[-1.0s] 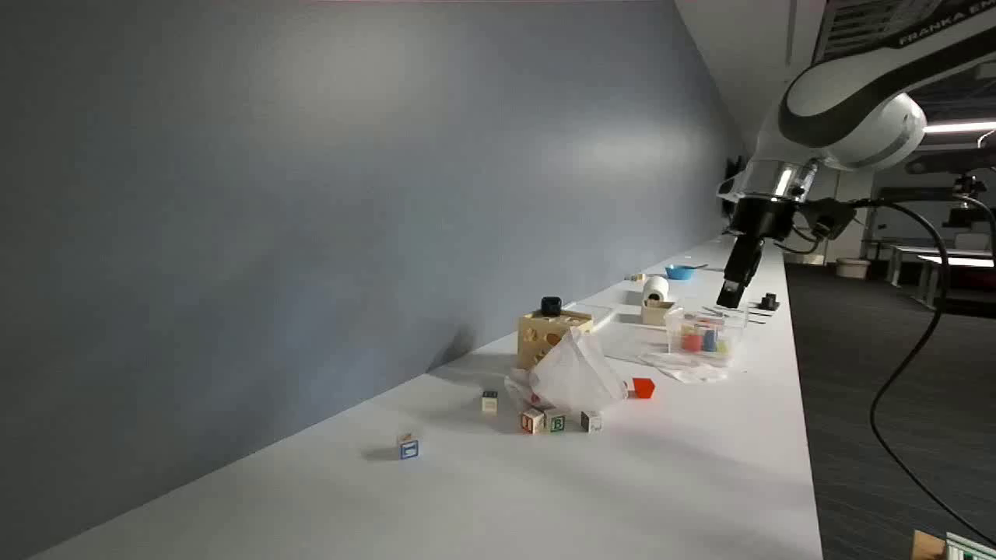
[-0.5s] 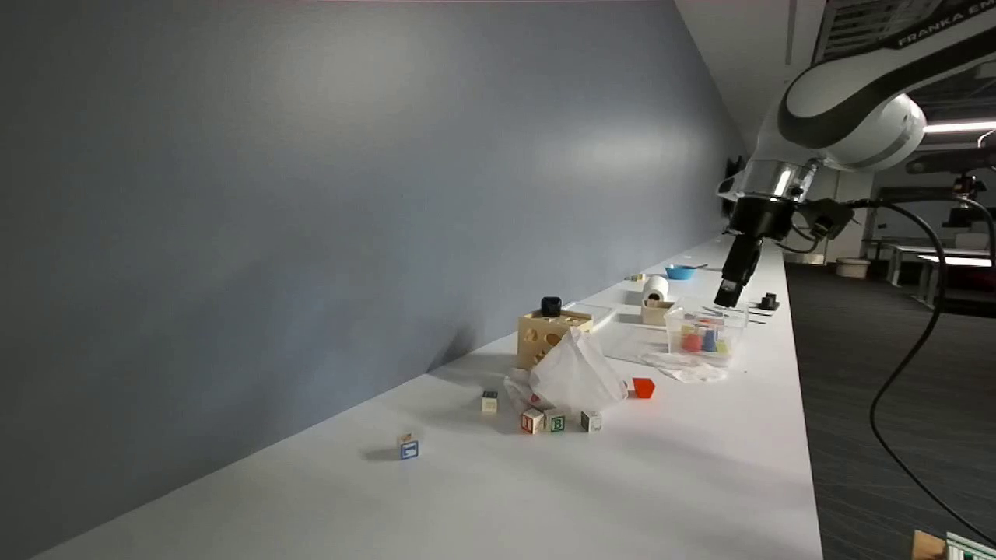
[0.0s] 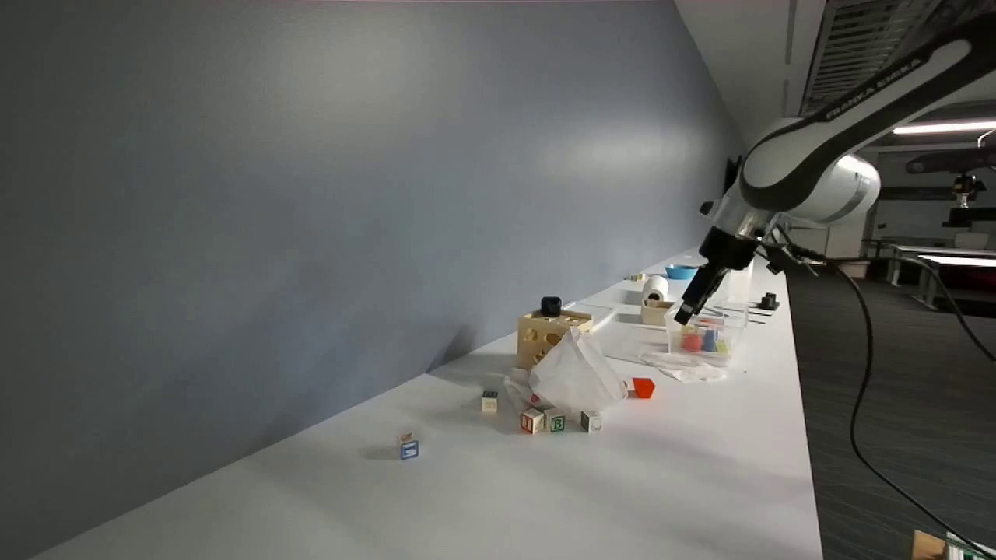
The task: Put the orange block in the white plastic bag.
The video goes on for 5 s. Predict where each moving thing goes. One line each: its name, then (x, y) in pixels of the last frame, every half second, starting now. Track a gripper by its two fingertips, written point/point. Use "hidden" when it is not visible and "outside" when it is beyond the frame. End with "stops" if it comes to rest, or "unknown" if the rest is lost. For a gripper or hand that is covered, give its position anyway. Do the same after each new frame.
orange block: (643, 387) (643, 387) (643, 387) (643, 387) (643, 387) (643, 387) (643, 387) (641, 387) (642, 365) (611, 343) (595, 349)
gripper: (693, 312)/(681, 322) (673, 350)/(674, 361) (666, 347)/(671, 357) (662, 344)/(671, 360) (669, 355)/(679, 373) (664, 363)/(673, 379) (651, 367)/(658, 383) (640, 383)/(644, 391) (643, 364)/(646, 370) (608, 337)/(612, 341) (593, 347)/(596, 350)

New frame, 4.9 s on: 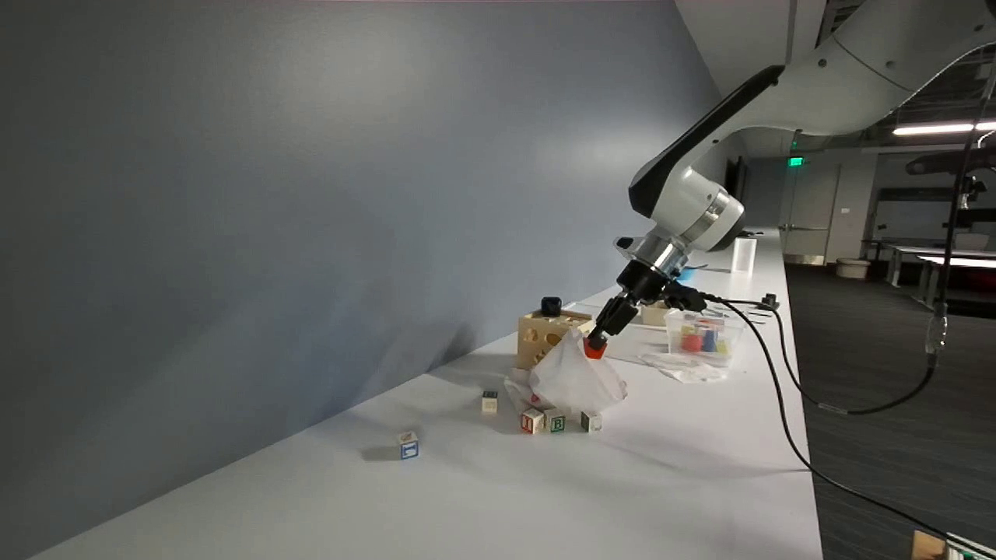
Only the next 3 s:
gripper: (592, 346)/(595, 349) (597, 348)/(599, 353) (586, 357)/(584, 363) (576, 355)/(570, 363) (587, 361)/(576, 375) (617, 356)/(607, 372) (635, 304)/(626, 312)

